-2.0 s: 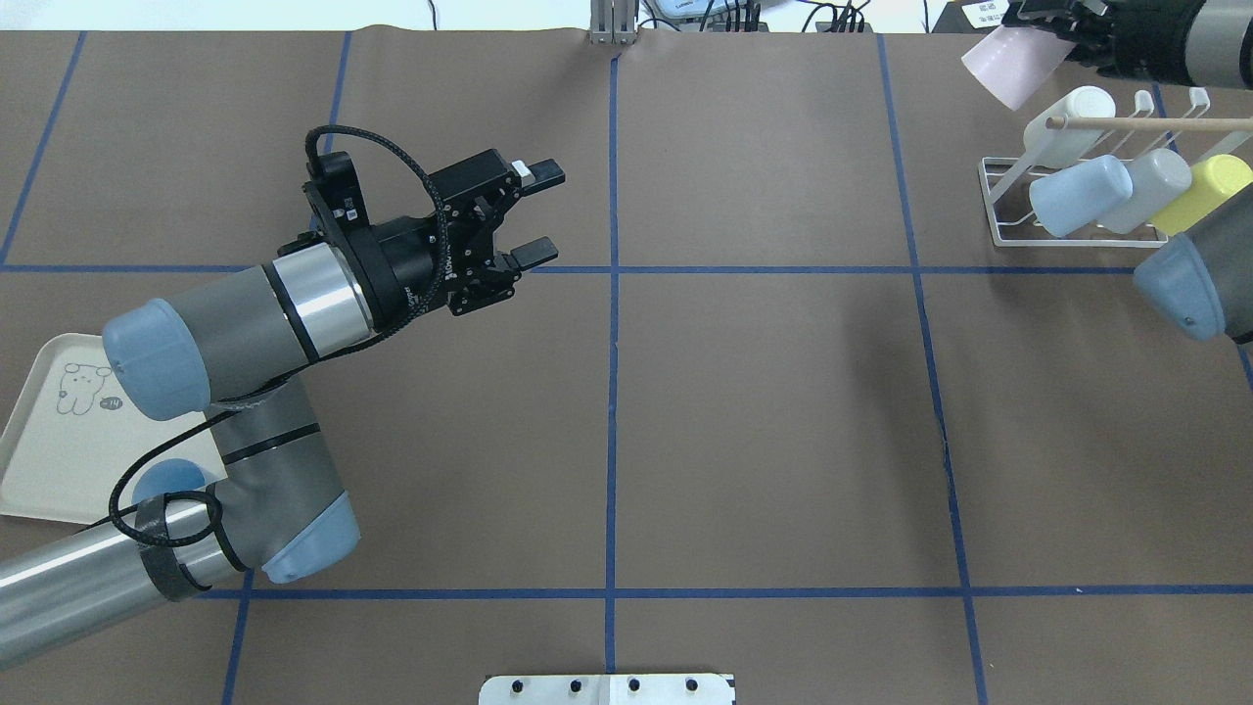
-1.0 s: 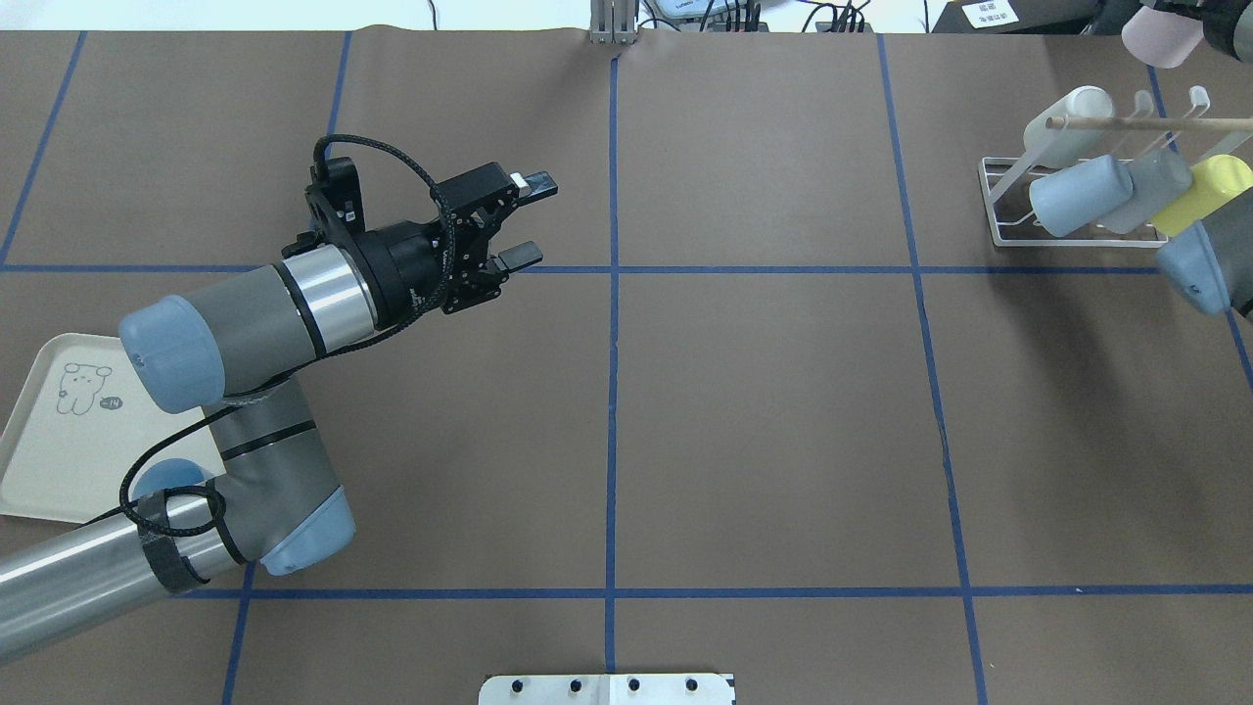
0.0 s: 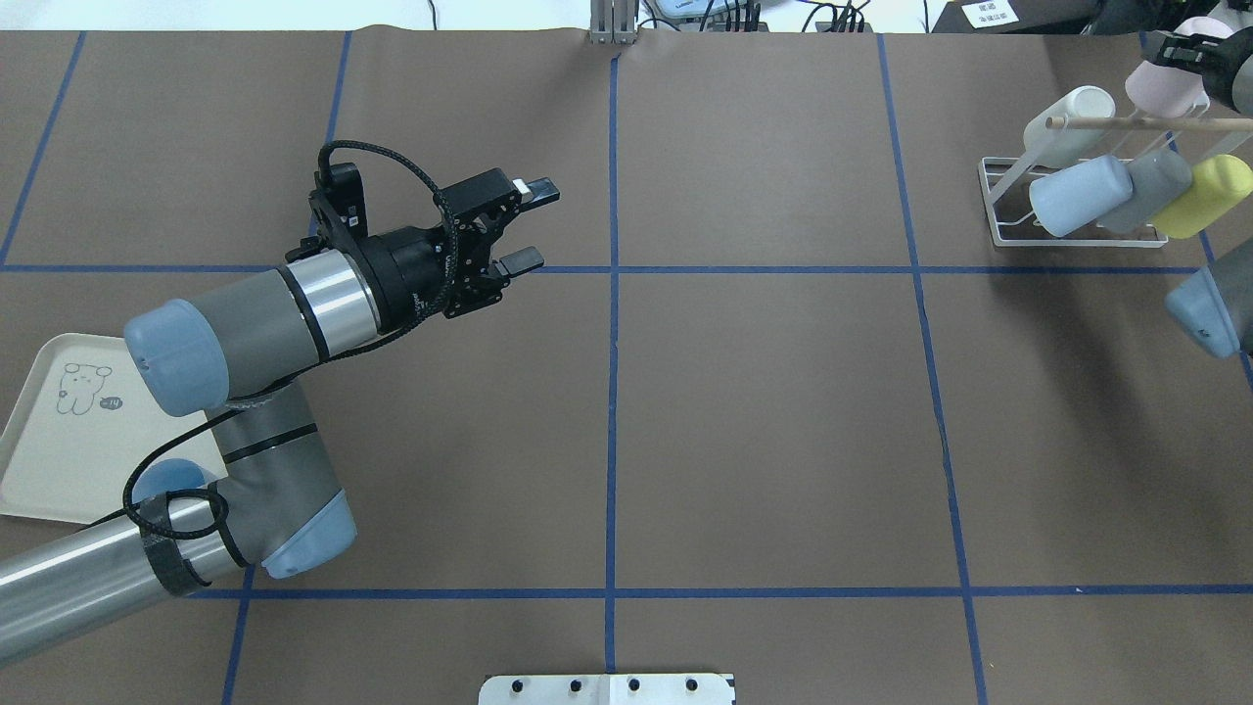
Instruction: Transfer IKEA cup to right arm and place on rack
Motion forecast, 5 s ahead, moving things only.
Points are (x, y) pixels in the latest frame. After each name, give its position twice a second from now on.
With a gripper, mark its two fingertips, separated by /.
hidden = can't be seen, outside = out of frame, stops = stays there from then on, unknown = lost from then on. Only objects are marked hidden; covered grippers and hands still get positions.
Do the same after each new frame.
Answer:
pink cup: (1167, 78) (1161, 90) (1145, 103) (1129, 116) stops
robot's left gripper: (538, 251)/(551, 190) (537, 250)/(550, 190) (514, 246)/(528, 189) (376, 244)/(407, 212) (199, 240)/(256, 228) (103, 309)/(181, 312) (121, 405)/(197, 410) (113, 461)/(189, 465) (97, 483)/(174, 486) (123, 499)/(174, 501) (145, 514)/(149, 514)
robot's right gripper: (1159, 41)/(1217, 49) (1151, 55)/(1208, 62) (1127, 62)/(1207, 72) (1105, 47)/(1185, 55) (1091, 47)/(1170, 56) (1070, 62)/(1147, 69) (1032, 60)/(1110, 68) (1014, 68)/(1094, 78) (1003, 77)/(1082, 87) (992, 85)/(1070, 95) (978, 90)/(1055, 102)

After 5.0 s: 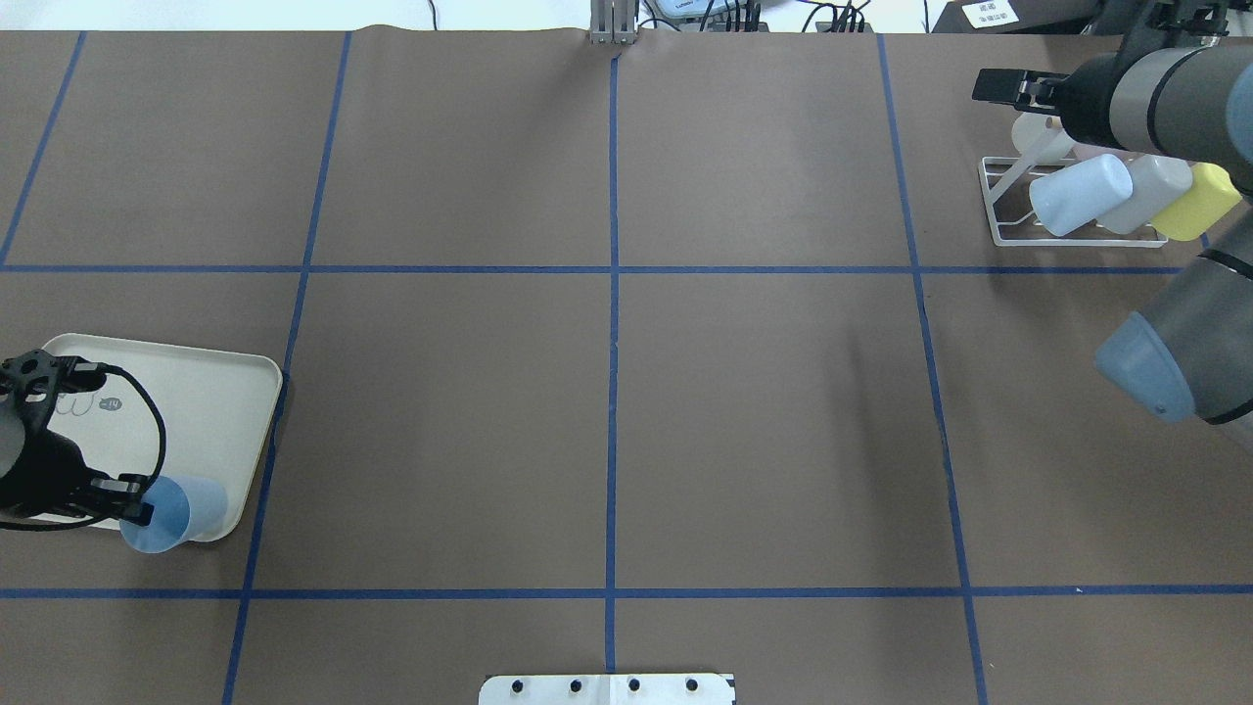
light blue cup: (174, 511) (213, 414) (322, 302) (440, 213) (491, 171) (532, 159) (555, 165) (563, 176) (571, 187) (578, 196) (582, 198)
robot's left gripper: (145, 513)/(149, 513) (148, 428)/(152, 428) (304, 319)/(307, 317) (423, 247)/(426, 243) (487, 205)/(488, 201) (537, 201)/(536, 196) (558, 213)/(557, 209) (566, 226)/(565, 222) (574, 238)/(573, 234) (578, 244)/(577, 240) (586, 247)/(585, 243)
robot's right gripper: (978, 90)/(1055, 102) (930, 91)/(1004, 107) (823, 126)/(888, 164) (709, 150)/(765, 221) (633, 172)/(683, 262) (599, 153)/(642, 252) (597, 127)/(630, 236) (597, 119)/(628, 231) (597, 119)/(627, 232) (596, 123)/(624, 230) (594, 128)/(617, 222)

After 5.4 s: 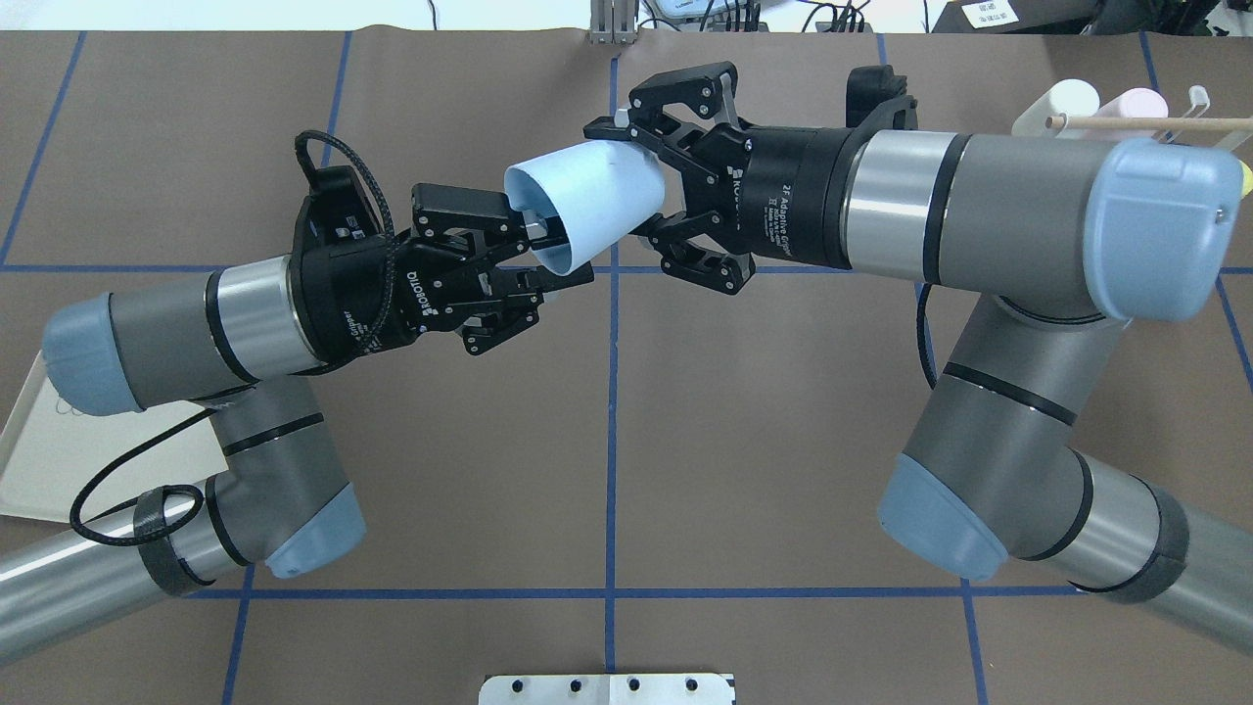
light blue cup: (585, 200) (618, 162) (739, 76) (922, 18) (1072, 10) (1160, 30) (1208, 41) (1201, 59) (1197, 76) (1195, 91) (1178, 110)
robot's left gripper: (587, 257)/(583, 232) (547, 284)/(529, 204) (491, 246)/(473, 169) (479, 239)/(467, 171) (477, 239)/(468, 173) (476, 240)/(468, 175) (476, 241)/(468, 176) (476, 241)/(468, 176) (478, 243)/(469, 178) (479, 244)/(471, 179) (472, 237)/(465, 174)
robot's right gripper: (593, 135)/(611, 215) (606, 112)/(624, 193) (729, 10)/(755, 78) outside outside outside outside (1207, 1)/outside (1208, 21)/outside (1208, 32)/outside (1187, 40)/outside

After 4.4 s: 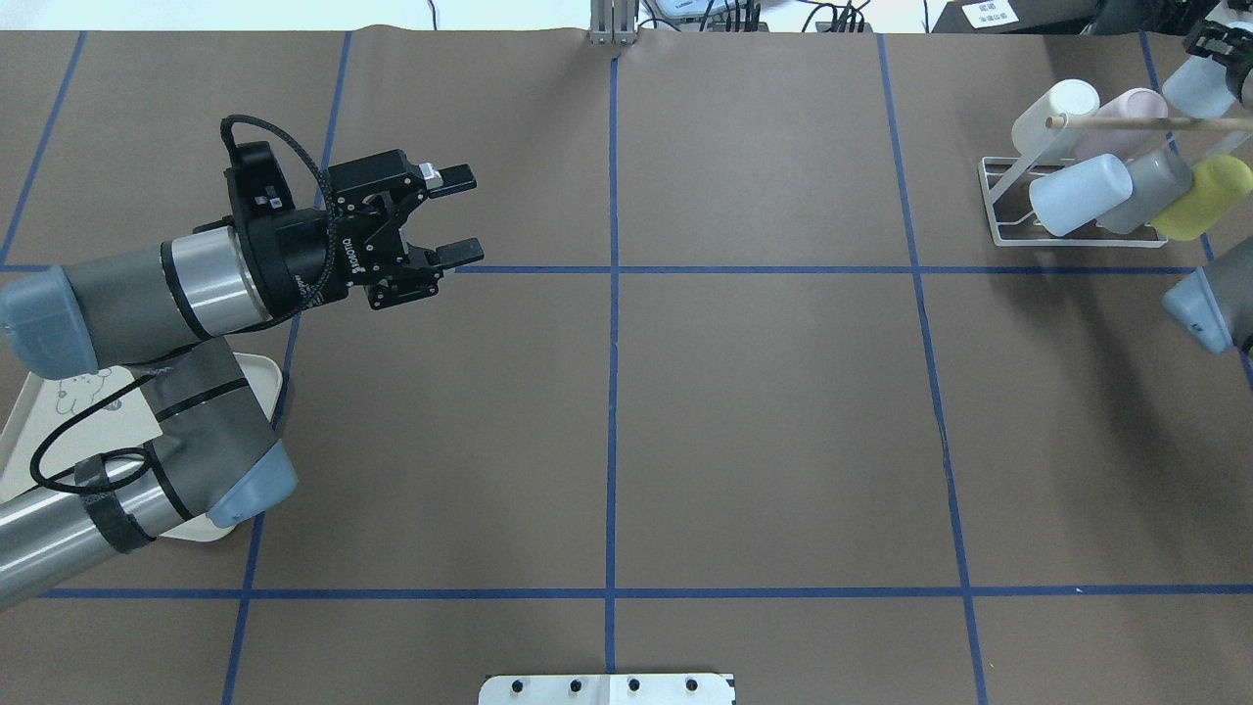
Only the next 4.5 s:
light blue cup: (1198, 88) (1178, 110) stops
robot's left gripper: (479, 244)/(471, 179) (476, 240)/(468, 177) (377, 190)/(380, 136) (169, 129)/(206, 103) outside outside outside outside outside outside
robot's right gripper: (1209, 30)/outside (1189, 41)/outside (1175, 25)/outside (1238, 5)/outside outside outside outside outside outside outside

